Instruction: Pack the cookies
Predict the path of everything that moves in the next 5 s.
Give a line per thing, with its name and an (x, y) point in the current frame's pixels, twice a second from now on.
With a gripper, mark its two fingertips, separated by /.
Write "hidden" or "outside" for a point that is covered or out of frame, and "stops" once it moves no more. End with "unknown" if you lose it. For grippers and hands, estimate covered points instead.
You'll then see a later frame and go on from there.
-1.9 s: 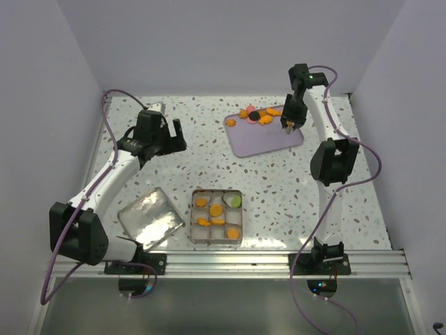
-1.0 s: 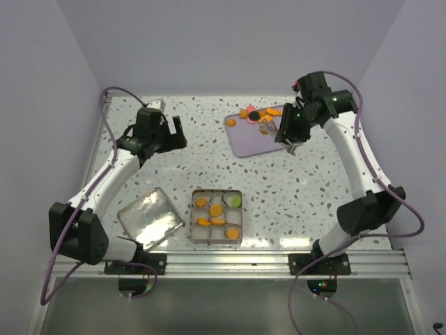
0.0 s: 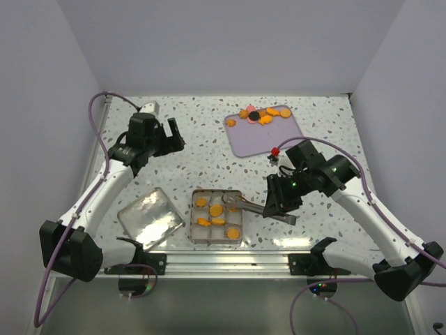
orange fish-shaped cookie: (266, 119) (266, 119) (266, 119) (266, 119) (266, 119) (266, 119) hidden (260, 127) (247, 131) (221, 176) (209, 219)
metal tongs: (260, 209) (260, 212) (257, 186) (267, 135) (271, 126) (272, 122) (269, 129) (269, 131) (263, 134) (248, 176) (239, 211)
robot's right gripper: (264, 215)/(271, 214) (261, 218)/(272, 218) (254, 190)/(266, 189) (269, 132)/(282, 135) (265, 120)/(276, 123) (265, 122)/(276, 125) (265, 131)/(273, 133) (268, 126)/(276, 128) (266, 127)/(274, 130) (253, 184)/(260, 184) (245, 215)/(251, 213)

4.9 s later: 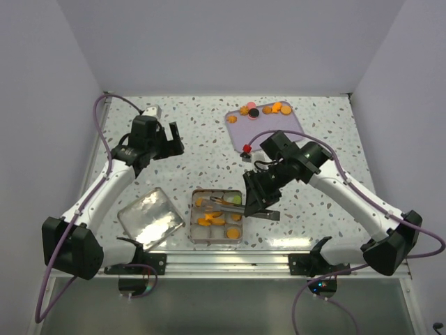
orange fish-shaped cookie: (210, 216) (202, 237) (200, 240) (199, 236) (195, 232) stops
metal tongs: (240, 209) (230, 227) (226, 230) (222, 227) (218, 214) (263, 164) (305, 181) (303, 190) stops
pink tin lid with rabbit picture: (151, 218) (151, 218) (151, 218) (151, 218) (151, 218) (151, 218) (151, 218) (151, 218) (151, 218) (151, 217) (158, 180)
robot's left gripper: (160, 151)/(183, 146) (158, 154)/(181, 150) (156, 156)/(180, 151) (155, 156)/(179, 151) (154, 156)/(178, 151) (153, 155)/(177, 150) (152, 158)/(176, 153) (151, 172)/(175, 168) (159, 194)/(178, 189) (171, 202)/(176, 201) (174, 160)/(174, 160)
robot's right gripper: (246, 214)/(252, 212) (236, 230)/(242, 227) (231, 234)/(237, 231) (227, 231)/(235, 227) (218, 216)/(228, 211) (265, 166)/(279, 166) (298, 180)/(314, 184) (287, 188)/(307, 195) (285, 166)/(307, 174) (285, 169)/(307, 176) (270, 151)/(290, 161)

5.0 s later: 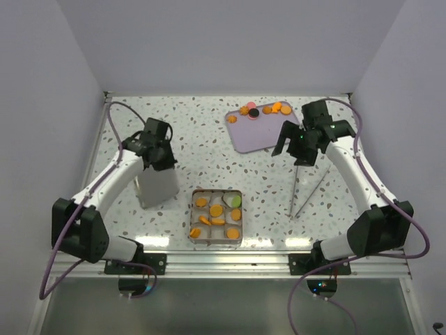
pink tin lid with rabbit picture: (156, 184) (197, 92) (195, 86) (192, 81) (190, 78) (189, 73) (194, 73) (241, 94) (267, 125) (270, 138) (272, 136)
robot's left gripper: (173, 166)/(173, 166) (190, 86)/(190, 86) (182, 79)/(182, 79) (178, 74)/(178, 74) (172, 73)/(172, 73) (165, 69)/(165, 69) (167, 74)/(165, 74) (191, 120)/(178, 114) (189, 172)/(206, 166) (184, 203)/(194, 202) (192, 203)/(192, 203)
robot's right gripper: (273, 155)/(294, 163) (244, 94)/(247, 108) (234, 80)/(236, 92) (212, 93)/(215, 104) (213, 88)/(213, 99) (216, 80)/(210, 88) (214, 84)/(212, 86) (234, 99)/(234, 101) (270, 136)/(272, 137) (272, 143)/(274, 144) (274, 140)/(276, 142)

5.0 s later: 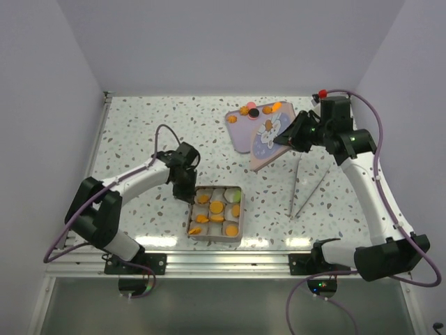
round orange cookie: (236, 211) (240, 191) (233, 174) (233, 174) hidden hidden hidden hidden hidden hidden hidden
orange fish-shaped cookie: (194, 230) (202, 208) (199, 194) (199, 193) (199, 193) (199, 193) (199, 193) (200, 194) stops
pink tin lid with rabbit picture: (272, 136) (271, 130) (249, 146) (233, 153) (229, 166) (225, 170) (220, 176) (221, 177) (223, 178) stops
square cookie tin with paper cups: (216, 214) (221, 193) (216, 178) (216, 178) (216, 178) (216, 178) (216, 178) (217, 179) stops
robot's left gripper: (193, 202)/(193, 202) (198, 181)/(198, 181) (189, 169)/(202, 168) (169, 170)/(192, 164) (176, 187)/(195, 179) (181, 186)/(197, 177) (185, 184)/(200, 176) stops
robot's right gripper: (275, 140)/(277, 141) (274, 131)/(275, 133) (254, 149)/(255, 151) (238, 157)/(238, 159) (235, 170)/(235, 171) (231, 174)/(231, 176) (223, 174)/(226, 184) (222, 175)/(232, 185) (227, 183)/(242, 191) (231, 181)/(249, 188) (235, 186)/(254, 193)

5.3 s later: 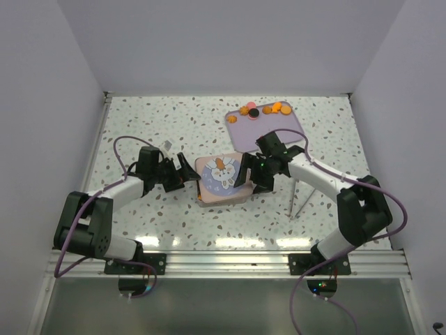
robot's left gripper: (184, 185)/(200, 177) (185, 182)/(200, 174) (185, 181)/(200, 173) (185, 176)/(200, 168) (183, 173)/(198, 165) (180, 173)/(196, 166) (179, 178)/(195, 171) (178, 185)/(194, 179) (181, 190)/(197, 186) (211, 183)/(212, 183) (221, 197)/(221, 197)
robot's right gripper: (235, 186)/(253, 192) (233, 187)/(250, 193) (230, 191)/(247, 196) (239, 174)/(256, 179) (242, 145)/(256, 152) (238, 148)/(252, 156) (231, 150)/(244, 157) (228, 156)/(242, 163) (229, 160)/(242, 166) stops

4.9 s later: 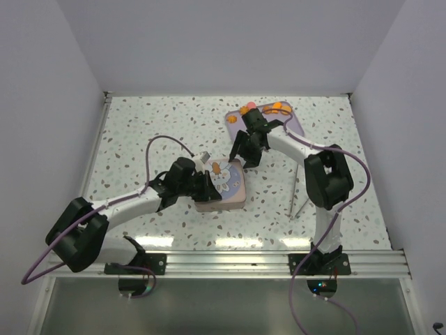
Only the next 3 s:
robot's left gripper: (220, 197)/(221, 197) (222, 196)/(222, 196) (222, 197)/(222, 197) (218, 192)/(224, 191) (171, 154)/(193, 150) (128, 173)/(153, 165) (123, 177)/(146, 172)
robot's right gripper: (230, 161)/(244, 167) (232, 161)/(246, 166) (243, 162)/(243, 162) (239, 191)/(239, 191) (236, 165)/(254, 166) (280, 170)/(302, 169) (290, 176)/(313, 177)

